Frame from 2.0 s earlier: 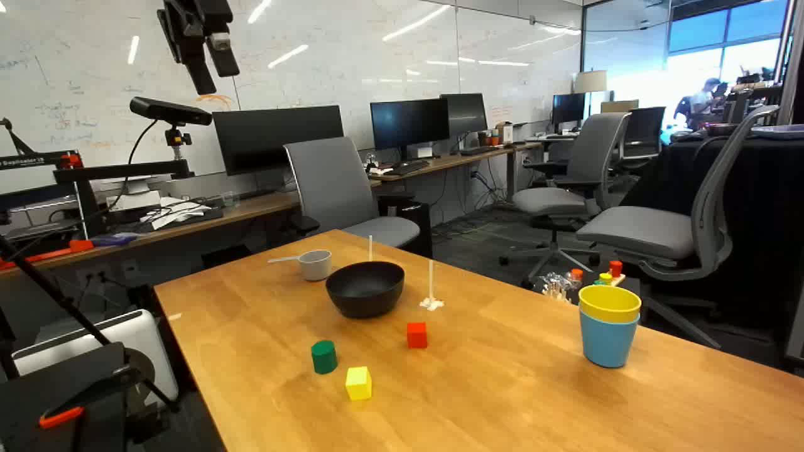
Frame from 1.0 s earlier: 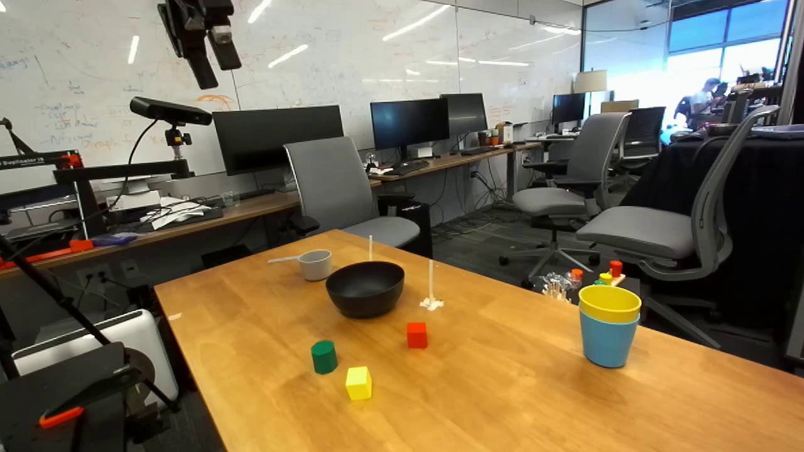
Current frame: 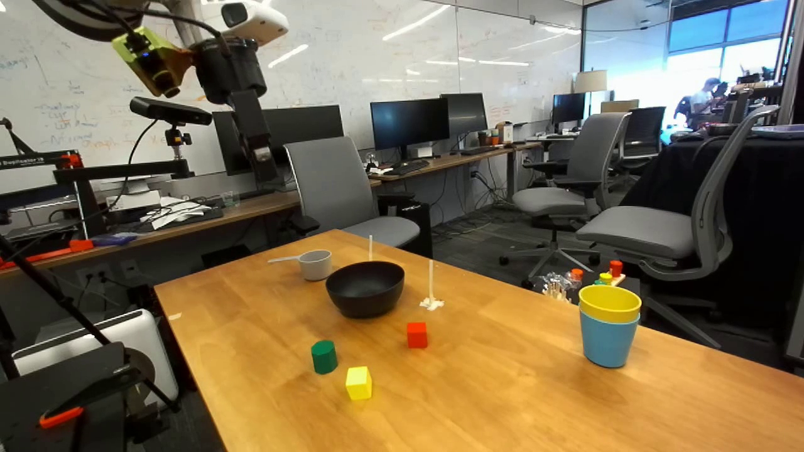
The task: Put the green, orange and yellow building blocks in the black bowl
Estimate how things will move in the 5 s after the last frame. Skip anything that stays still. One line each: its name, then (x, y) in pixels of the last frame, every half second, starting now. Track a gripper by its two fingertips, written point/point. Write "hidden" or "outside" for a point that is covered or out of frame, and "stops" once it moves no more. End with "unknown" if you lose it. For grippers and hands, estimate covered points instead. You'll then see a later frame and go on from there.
green cylinder block: (324, 357) (324, 357) (324, 357) (324, 357) (324, 357) (324, 357) (324, 357) (324, 357) (325, 360) (325, 360) (335, 324)
gripper: (272, 178)/(267, 182) (310, 220)/(309, 213) (332, 264)/(334, 251) (327, 297)/(330, 281) (321, 327)/(325, 310) (313, 346)/(316, 329) (321, 357)/(323, 339) (326, 366)/(328, 349) (329, 371)/(329, 359) (330, 368)/(330, 360) (341, 333)/(341, 327)

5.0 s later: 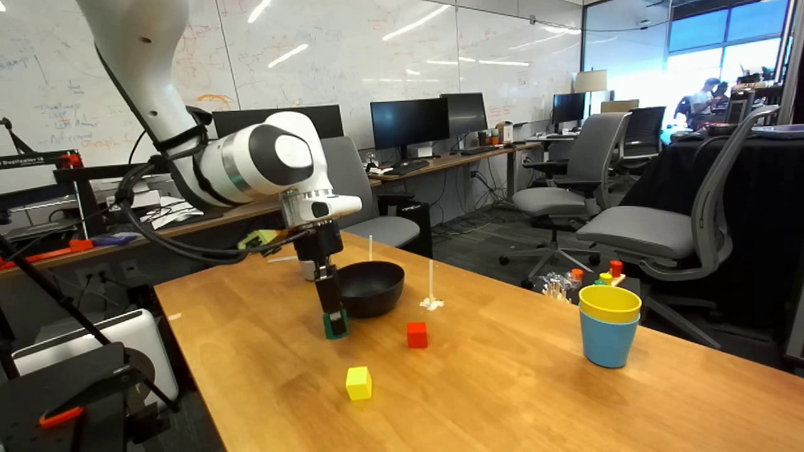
green cylinder block: (335, 324) (343, 253) (342, 244) (357, 246) (361, 262) (364, 278) (367, 291) (368, 295) stops
gripper: (341, 333)/(341, 327) (349, 257)/(349, 252) (347, 250)/(347, 245) (363, 253)/(364, 247) (365, 279)/(365, 273) (369, 298)/(370, 292) (372, 297)/(373, 288) (372, 286)/(372, 273) (382, 259)/(383, 249) (401, 243)/(402, 235) (402, 260)/(410, 248)

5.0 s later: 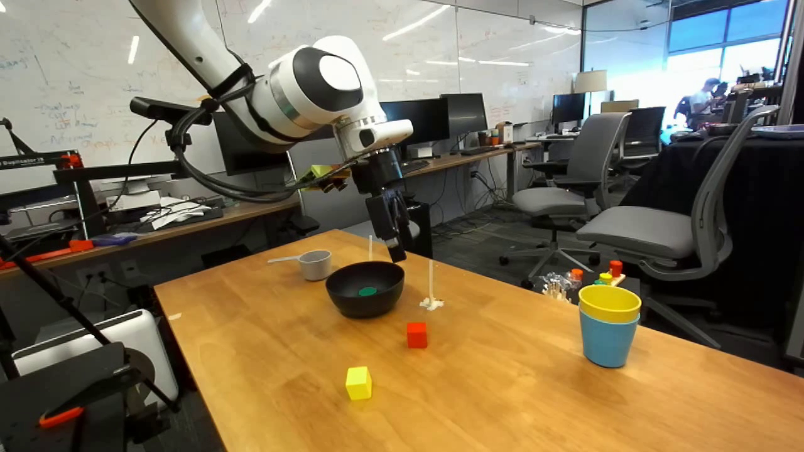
orange cube block: (417, 335) (417, 335) (417, 335) (417, 335) (417, 335) (417, 335) (417, 335) (417, 336) (417, 336) (419, 326) (418, 294)
gripper: (402, 260)/(410, 248) (394, 287)/(408, 273) (398, 301)/(410, 286) (408, 304)/(413, 289) (413, 312)/(414, 297) (413, 325)/(413, 309) (418, 335)/(418, 318) (417, 349)/(418, 331) (422, 346)/(422, 338) (424, 343)/(423, 337) (427, 296)/(427, 292)

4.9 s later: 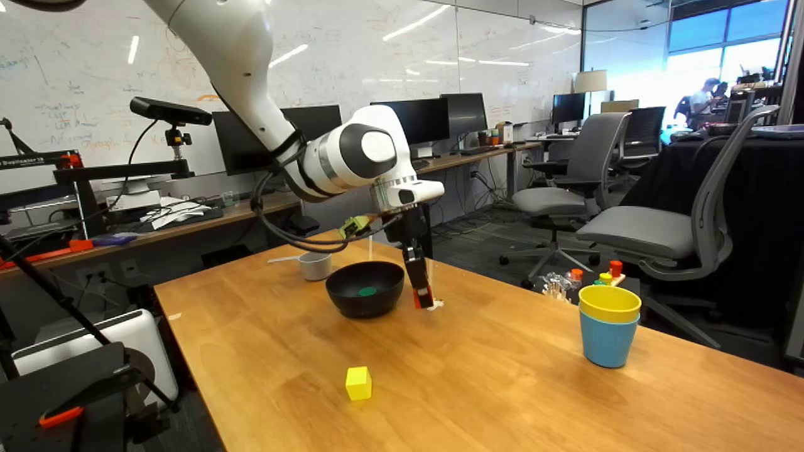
orange cube block: (423, 298) (381, 271) (343, 251) (336, 269) (334, 284) (341, 284) (348, 288) (352, 292) (356, 297) stops
gripper: (429, 306)/(428, 301) (395, 253)/(395, 249) (346, 257)/(346, 252) (339, 276)/(340, 271) (339, 290)/(339, 284) (346, 291)/(346, 285) (352, 295)/(352, 289) (356, 292)/(355, 278) (380, 262)/(377, 248) (398, 243)/(394, 231) (396, 256)/(394, 244)

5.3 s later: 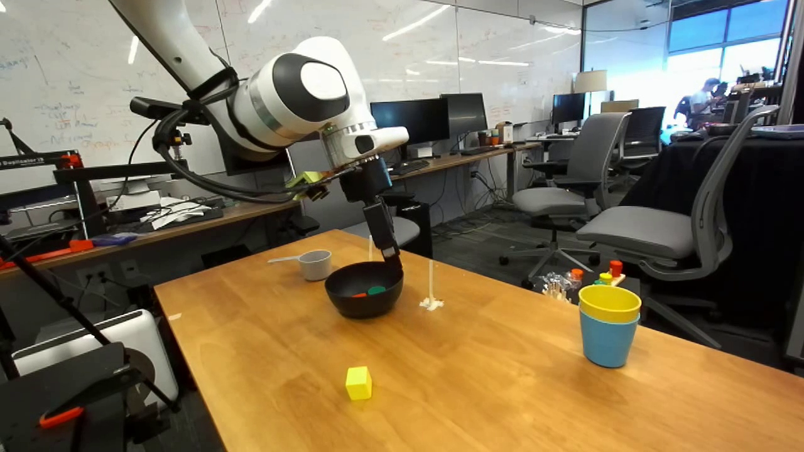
yellow cube block: (359, 383) (359, 383) (359, 383) (359, 383) (359, 383) (359, 383) (359, 383) (359, 383) (360, 383) (365, 362) (364, 312)
gripper: (397, 269)/(395, 257) (378, 296)/(378, 282) (365, 327)/(368, 310) (351, 361)/(361, 335) (336, 377)/(351, 348) (342, 376)/(356, 347) (349, 389)/(360, 359) (355, 399)/(364, 371) (359, 396)/(363, 383) (363, 385)/(366, 373) (370, 316)/(371, 307)

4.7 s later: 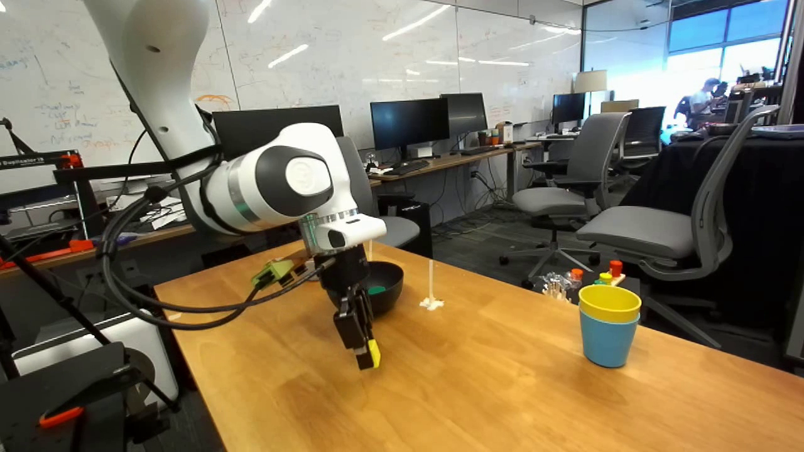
yellow cube block: (367, 354) (362, 290) (349, 264) (354, 268) (362, 275) (366, 282) stops
gripper: (368, 367)/(370, 355) (365, 299)/(366, 291) (350, 272)/(351, 265) (352, 267)/(353, 261) (364, 286)/(365, 279) (371, 287)/(373, 280) (373, 283)/(377, 270) (375, 265)/(379, 251) (370, 226)/(373, 214) (346, 200)/(341, 192) (293, 189)/(281, 185)

